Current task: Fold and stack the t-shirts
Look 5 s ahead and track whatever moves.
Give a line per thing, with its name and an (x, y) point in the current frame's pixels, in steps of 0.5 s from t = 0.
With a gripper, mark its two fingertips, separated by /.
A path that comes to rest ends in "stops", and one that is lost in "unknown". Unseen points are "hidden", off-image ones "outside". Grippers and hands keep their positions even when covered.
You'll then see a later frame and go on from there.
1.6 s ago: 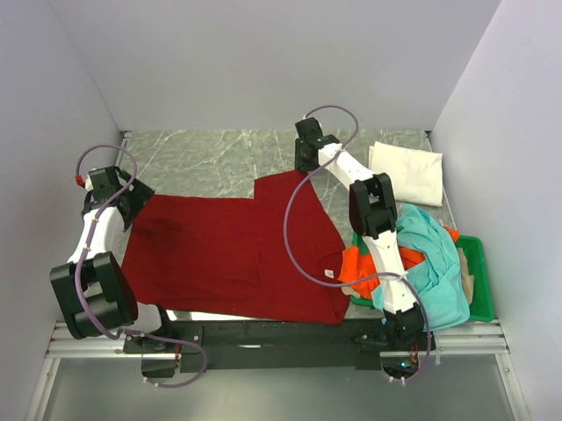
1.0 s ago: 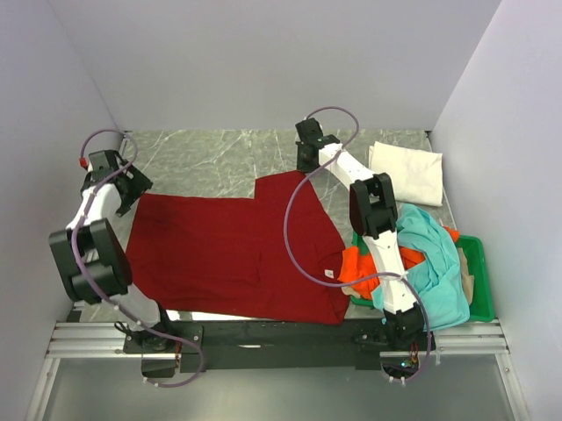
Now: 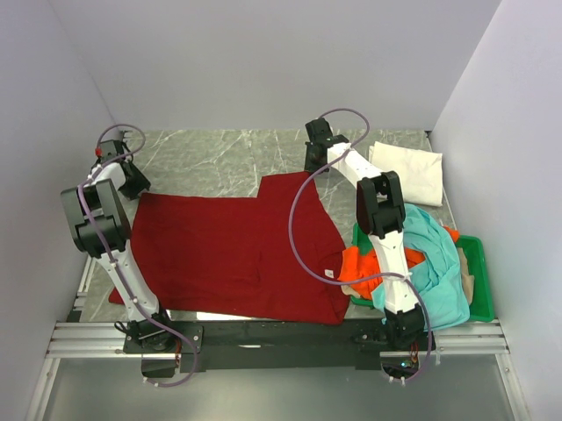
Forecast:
dark red t-shirt: (241, 252) (241, 252) (241, 252) (243, 251) (246, 242) (247, 239) stops
robot's left gripper: (140, 196)/(148, 190) (143, 194)/(148, 191) (147, 191)/(147, 191) (152, 190)/(152, 190) (149, 168)/(149, 168) (157, 184)/(162, 180) (153, 185)/(160, 181) (154, 182)/(158, 180) (157, 180)/(157, 180) stops
robot's right gripper: (311, 173)/(311, 173) (311, 173)/(311, 173) (311, 174)/(311, 174) (314, 171)/(314, 171) (316, 152)/(316, 152) (317, 152)/(317, 152) (316, 155)/(316, 155) (316, 156)/(316, 156) (315, 160)/(315, 160) (313, 157)/(313, 157) (311, 141)/(311, 141)

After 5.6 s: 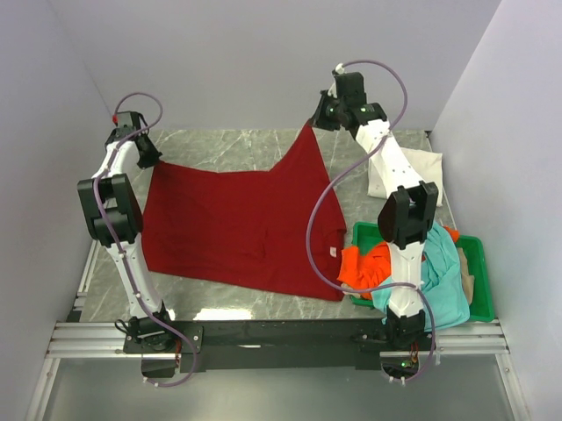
dark red t-shirt: (247, 221) (244, 221) (242, 228) (240, 235) stops
robot's left gripper: (157, 163)/(157, 163) (160, 178)/(160, 178) (151, 185)/(151, 185) (143, 200)/(143, 200) (134, 209)/(134, 209) (129, 227)/(133, 222) (117, 223)/(129, 209) (128, 207)/(140, 194) (149, 222)/(161, 209) (145, 232)/(156, 218) (144, 231)/(155, 218)
robot's right gripper: (310, 124)/(310, 124) (311, 146)/(311, 146) (320, 168)/(320, 168) (324, 203)/(324, 203) (324, 222)/(324, 222) (320, 246)/(320, 246) (321, 251)/(330, 251) (296, 221)/(304, 221) (285, 216)/(292, 215) (285, 216)/(291, 216) (288, 219)/(289, 219)

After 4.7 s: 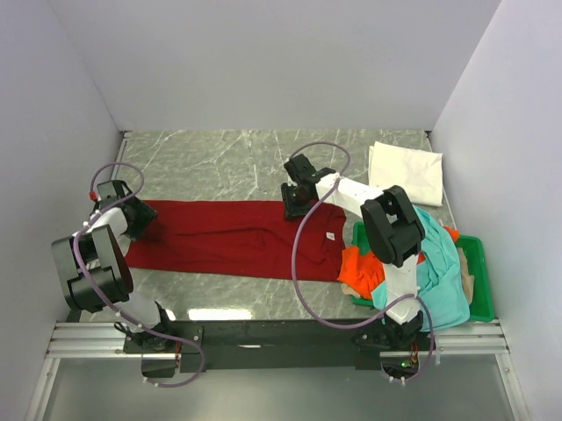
dark red t-shirt: (238, 239) (238, 239) (238, 239) (237, 239) (237, 239) (237, 239) (237, 238) (239, 235) (246, 225) (251, 216) (251, 216)
robot's left gripper: (144, 232)/(155, 218) (144, 231)/(155, 218) (145, 230)/(156, 217) (145, 229)/(156, 216) (145, 229)/(156, 215) (145, 229)/(156, 215) (135, 209)/(147, 195) (148, 224)/(159, 210) (148, 229)/(159, 215) (159, 220)/(173, 208) (170, 224)/(184, 213)
robot's right gripper: (286, 219)/(292, 218) (287, 220)/(287, 220) (280, 224)/(280, 224) (267, 242)/(267, 242) (264, 254)/(266, 253) (279, 234)/(284, 232) (304, 231)/(309, 231) (305, 227)/(310, 227) (307, 192)/(311, 193) (309, 183)/(314, 183) (311, 193)/(316, 194)

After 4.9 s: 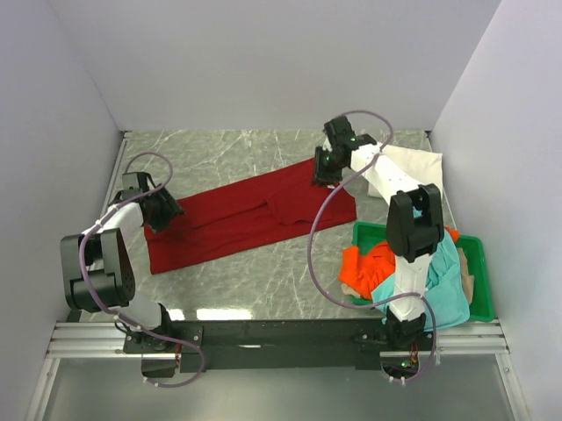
dark red t-shirt: (251, 216) (251, 216) (250, 213) (252, 212) (252, 212) (252, 212) (254, 212) (260, 210) (266, 211) (271, 217) (271, 223)
robot's left gripper: (170, 224)/(184, 213) (168, 233)/(181, 222) (174, 244)/(186, 231) (183, 253)/(195, 239) (170, 249)/(183, 234) (175, 262)/(189, 247) (181, 262)/(196, 248) (197, 265)/(212, 252) (219, 274)/(234, 262) (235, 287)/(249, 276) (253, 296)/(268, 285)
robot's right gripper: (312, 185)/(317, 186) (310, 215)/(314, 216) (309, 199)/(313, 201) (306, 182)/(311, 183) (299, 167)/(304, 169) (278, 193)/(283, 194) (286, 197)/(291, 199) (293, 187)/(298, 189) (294, 186)/(299, 187) (292, 187)/(299, 188) (284, 189)/(291, 190)

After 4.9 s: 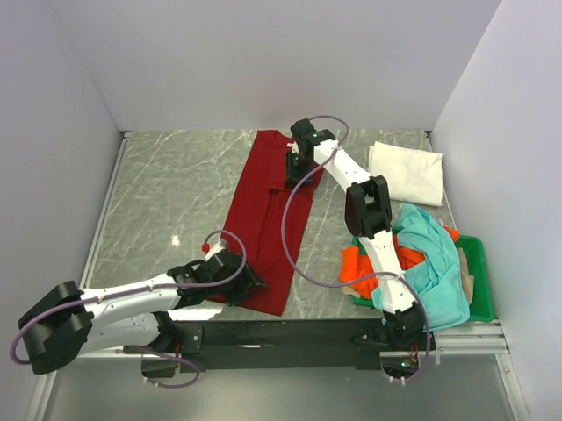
dark red t-shirt: (270, 223) (273, 223) (273, 223) (273, 223) (273, 223) (273, 223) (273, 223) (273, 223) (273, 220) (274, 216) (275, 211)
robot's left gripper: (250, 296)/(265, 284) (272, 298)/(288, 288) (260, 293)/(278, 283) (224, 295)/(244, 284) (218, 284)/(237, 274) (217, 295)/(235, 286) (217, 303)/(230, 297) (224, 302)/(230, 299) (228, 301)/(228, 301) (230, 295)/(230, 295) (233, 273)/(233, 273)
robot's right gripper: (285, 189)/(292, 190) (282, 188)/(291, 189) (279, 188)/(292, 190) (292, 187)/(306, 188) (304, 294)/(318, 293) (296, 305)/(306, 304) (303, 310)/(305, 310) (305, 312)/(305, 312) (305, 312)/(305, 312) (311, 310)/(311, 310) (310, 291)/(310, 291)

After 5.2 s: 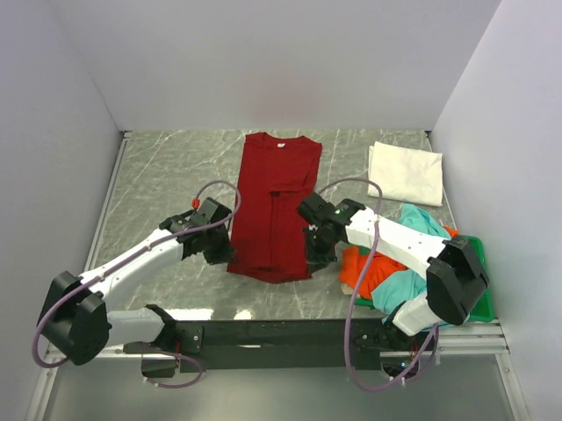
dark red t-shirt: (275, 209) (275, 201) (276, 194) (276, 190) stops
robot's left gripper: (233, 259)/(233, 259) (235, 225)/(235, 225) (242, 197)/(242, 197) (241, 187)/(241, 187) (229, 182)/(243, 174) (223, 206)/(237, 197) (220, 224)/(235, 215) (218, 230)/(234, 222) (218, 231)/(234, 223) (222, 232)/(235, 226) (227, 236)/(234, 233)
robot's right gripper: (309, 271)/(309, 271) (309, 237)/(309, 237) (310, 214)/(310, 214) (311, 194)/(311, 194) (307, 179)/(317, 181) (312, 200)/(322, 201) (311, 235)/(317, 236) (304, 237)/(310, 238) (303, 243)/(309, 244) stops

